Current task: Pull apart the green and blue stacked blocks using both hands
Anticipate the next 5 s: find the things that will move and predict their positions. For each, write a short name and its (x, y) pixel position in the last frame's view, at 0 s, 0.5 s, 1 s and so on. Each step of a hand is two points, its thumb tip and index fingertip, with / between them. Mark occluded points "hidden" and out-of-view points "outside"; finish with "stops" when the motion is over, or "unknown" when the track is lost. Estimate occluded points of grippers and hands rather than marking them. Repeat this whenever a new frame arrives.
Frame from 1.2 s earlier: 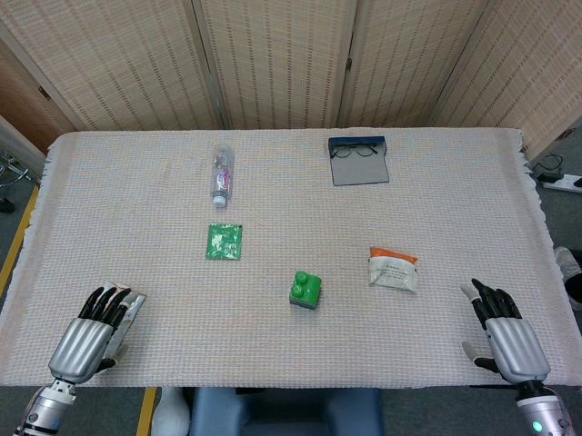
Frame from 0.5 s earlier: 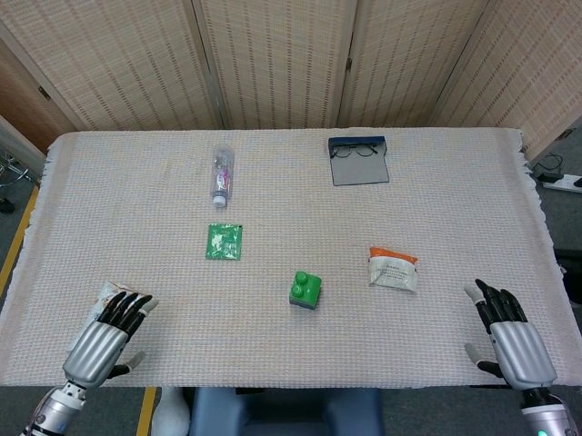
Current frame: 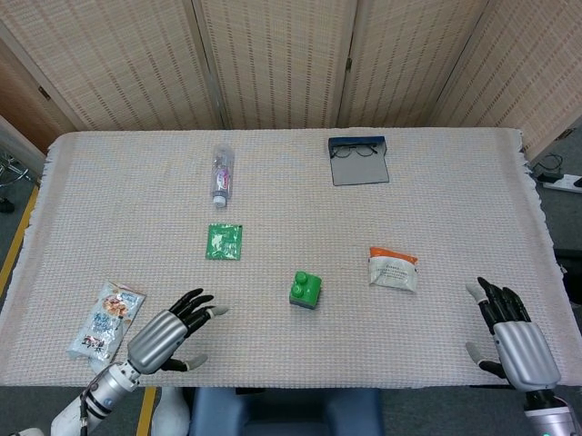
green toy block: (306, 289) (306, 289) (306, 289) (306, 289) (306, 289) (304, 291) (299, 290) (290, 282) (281, 272) (282, 267) (286, 267)
blue toy block: (305, 294) (305, 294) (305, 294) (305, 294) (305, 294) (304, 295) (301, 293) (294, 285) (287, 276) (290, 272) (294, 273)
left robot hand: (206, 357)/(227, 309) (253, 315)/(266, 260) (274, 308)/(287, 253) (289, 310)/(305, 256) (294, 312)/(314, 261) (291, 309)/(311, 270) (292, 306)/(305, 274) (285, 299)/(295, 266) (277, 289)/(283, 255) (279, 285)/(285, 249) (283, 286)/(289, 249)
right robot hand: (467, 343)/(467, 284) (465, 340)/(464, 281) (467, 333)/(468, 276) (468, 334)/(469, 276) (468, 334)/(469, 276) (468, 333)/(469, 276) (464, 332)/(464, 276) (442, 326)/(442, 271) (408, 314)/(409, 262) (364, 297)/(366, 248) (325, 293)/(324, 242)

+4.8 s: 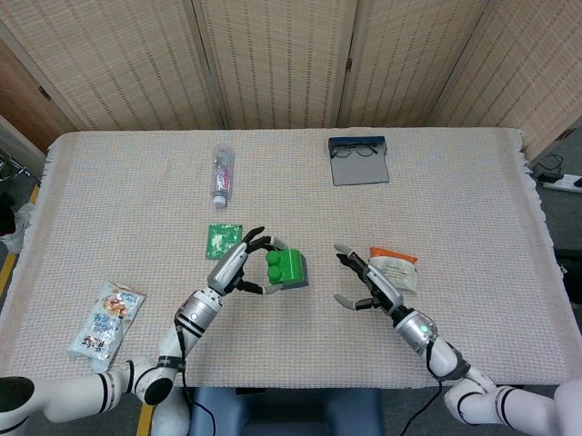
green toy block: (285, 266) (288, 268) (289, 266) (287, 267) (287, 267) (287, 265) (287, 261) (274, 251) (232, 263) (219, 275) (217, 285)
blue toy block: (293, 272) (296, 274) (298, 273) (296, 273) (296, 273) (298, 271) (305, 269) (324, 272) (367, 272) (382, 283) (381, 292)
left robot hand: (282, 285)/(287, 249) (286, 287)/(291, 250) (286, 285)/(292, 248) (284, 286)/(291, 249) (284, 286)/(290, 249) (284, 284)/(290, 247) (285, 280)/(290, 243) (271, 270)/(276, 233) (230, 281)/(234, 246) (218, 292)/(221, 259) (216, 299)/(218, 260)
right robot hand: (335, 296)/(335, 245) (310, 288)/(308, 236) (302, 297)/(300, 247) (298, 293)/(294, 245) (297, 289)/(293, 248) (299, 287)/(301, 253) (306, 285)/(307, 251) (327, 288)/(322, 256) (371, 287)/(366, 255) (386, 298)/(380, 266) (394, 305)/(388, 266)

